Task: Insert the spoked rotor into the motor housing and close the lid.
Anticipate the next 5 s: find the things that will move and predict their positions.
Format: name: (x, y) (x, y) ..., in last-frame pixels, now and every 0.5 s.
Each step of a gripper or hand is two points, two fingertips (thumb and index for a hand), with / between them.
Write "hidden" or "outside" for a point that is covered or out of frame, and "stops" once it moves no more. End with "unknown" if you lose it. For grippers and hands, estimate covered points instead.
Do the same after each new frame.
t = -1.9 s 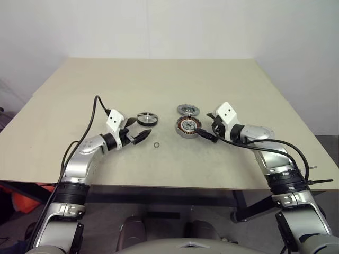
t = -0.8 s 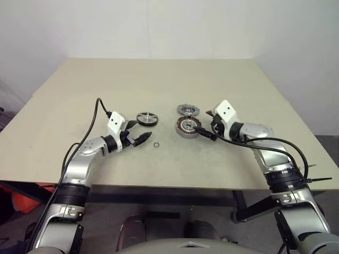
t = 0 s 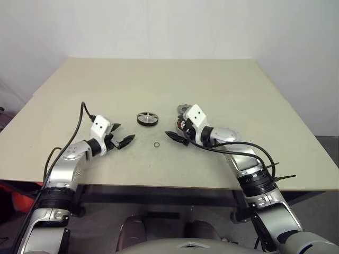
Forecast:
motor housing with copper coils: (189, 127) (189, 127) (189, 126) (189, 128) (190, 128) (190, 129) (192, 130) (191, 131) (187, 132) (185, 132) (184, 132)
grey motor lid: (188, 110) (188, 110) (188, 110) (186, 111) (186, 112) (186, 112) (188, 114) (183, 115) (179, 116) (177, 116) (175, 117)
left gripper: (121, 124)/(135, 135) (119, 125)/(133, 135) (116, 126)/(131, 136) (118, 126)/(132, 136) (119, 127)/(133, 137) (119, 128)/(133, 138) (119, 130)/(133, 140) (119, 130)/(134, 140) (121, 130)/(136, 140) stops
right gripper: (165, 132)/(178, 117) (170, 128)/(183, 114) (175, 125)/(187, 111) (180, 131)/(191, 116) (182, 143)/(191, 125) (183, 143)/(191, 126) (192, 148)/(193, 129) (190, 144)/(191, 130) (187, 141)/(188, 130) (185, 142)/(186, 130) (183, 142)/(184, 130)

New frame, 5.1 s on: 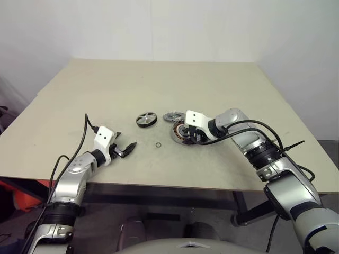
small metal washer: (158, 144) (157, 145) (156, 146) (156, 146) (157, 145) (159, 144) (158, 146) (158, 145) (157, 146) (169, 132) (175, 125)
right gripper: (182, 142)/(184, 130) (175, 141)/(180, 126) (166, 140)/(175, 122) (150, 152)/(158, 136) (150, 155)/(157, 139) (151, 154)/(159, 139) (151, 158)/(158, 143) (156, 151)/(158, 144) (157, 148)/(158, 144) (169, 134)/(170, 131) (173, 128)/(175, 125)

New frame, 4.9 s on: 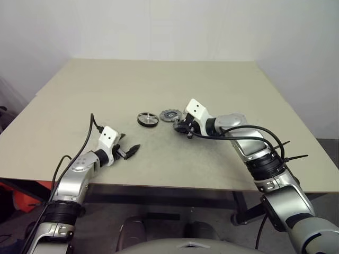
small metal washer: (175, 124) (172, 128) (168, 134) (181, 131) (183, 131) stops
right gripper: (174, 127)/(175, 124) (171, 131)/(172, 128) (168, 136)/(169, 133) (180, 132)/(182, 130) (182, 131)/(184, 129) (183, 132)/(184, 130) (182, 135)/(186, 128) (184, 124)/(186, 122) (183, 129)/(185, 127) (181, 126)/(183, 124) (182, 129)/(184, 126)

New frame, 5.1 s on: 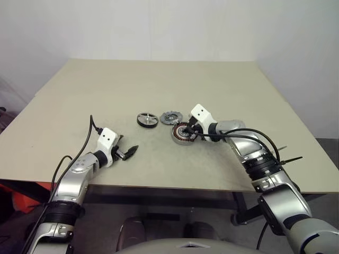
spoked rotor: (147, 120) (147, 120) (147, 120) (147, 120) (147, 120) (148, 120) (151, 121) (153, 120) (144, 108) (168, 115) (194, 129)
left gripper: (123, 135)/(138, 146) (123, 135)/(139, 144) (123, 135)/(138, 144) (123, 135)/(138, 144) (128, 131)/(142, 135) (138, 124)/(147, 120) (147, 122)/(149, 117) (148, 118)/(150, 116) (137, 107)/(139, 105) (163, 113)/(164, 111) (190, 126)/(191, 123)
right gripper: (183, 130)/(185, 128) (185, 124)/(187, 122) (184, 123)/(186, 121) (182, 125)/(184, 123) (182, 122)/(183, 120) (183, 111)/(185, 108) (185, 111)/(186, 108) (185, 111)/(186, 109) (207, 120)/(209, 117) (214, 126)/(215, 123) (220, 130)/(222, 128)

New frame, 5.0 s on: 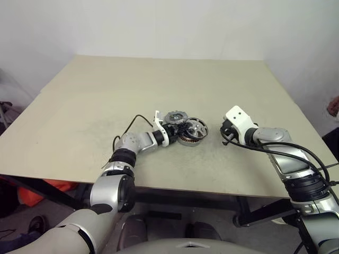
motor housing with copper coils: (189, 134) (189, 134) (189, 134) (189, 134) (188, 135) (186, 135) (186, 135) (186, 135) (186, 135) (189, 134) (212, 128)
grey motor lid: (176, 117) (176, 117) (176, 117) (176, 117) (178, 117) (179, 117) (178, 117) (178, 117) hidden hidden (212, 113)
spoked rotor: (194, 129) (194, 129) (193, 130) (191, 130) (188, 130) (186, 133) (186, 133) (186, 133) (186, 133) (189, 132) (212, 126)
left gripper: (190, 126)/(191, 123) (189, 126)/(190, 123) (189, 126)/(190, 124) (186, 125)/(188, 123) (185, 121)/(186, 119) (184, 116)/(184, 113) (174, 115)/(174, 113) (156, 115)/(156, 113) (151, 114)/(151, 112) stops
right gripper: (220, 130)/(222, 128) (219, 128)/(221, 126) (219, 128)/(220, 125) (218, 126)/(220, 124) (217, 125)/(218, 123) (212, 124)/(214, 122) (194, 122)/(195, 120) (185, 131)/(187, 129) (195, 129)/(196, 126) (198, 128)/(200, 126) (199, 128)/(200, 126)
human hand: (335, 115)/(329, 112) (313, 112)/(307, 108) (298, 105)/(292, 101) (294, 101)/(289, 98) (296, 104)/(290, 101) (304, 110)/(298, 107) (314, 106)/(307, 107) (215, 118)/(193, 125) (199, 124)/(170, 132) (201, 126)/(174, 135) (228, 124)/(200, 127)

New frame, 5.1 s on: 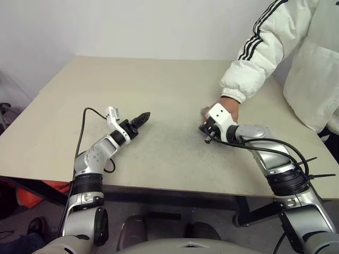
motor housing with copper coils: (217, 127) hidden (224, 132) (224, 131) (222, 131) (218, 130) (203, 126) (202, 130) (201, 132) stops
grey motor lid: (212, 113) (215, 114) (216, 114) (215, 114) (211, 114) (205, 115) (202, 112) (201, 114) (199, 114) (197, 114) (194, 115)
spoked rotor: (217, 125) hidden (225, 129) (224, 129) (222, 128) (219, 128) (203, 124) (202, 127) (201, 129) stops
left gripper: (150, 114)/(150, 112) (151, 115)/(151, 113) (154, 117)/(154, 115) (157, 121)/(157, 119) (157, 122)/(157, 120) (157, 122)/(157, 120) (154, 123)/(154, 121) (142, 120)/(142, 117) (142, 120)/(142, 118) (143, 121)/(143, 119) (144, 123)/(144, 121)
right gripper: (199, 128)/(200, 126) (200, 132)/(201, 130) (217, 142)/(218, 139) (225, 140)/(226, 138) (222, 139)/(224, 137) (220, 139)/(221, 137) (199, 131)/(200, 129) (184, 132)/(185, 130) (192, 137)/(193, 135) (197, 142)/(198, 139) (202, 146)/(203, 144)
human hand: (235, 124)/(207, 125) (262, 127)/(239, 123) (337, 136)/(329, 130) outside outside outside outside outside outside outside outside

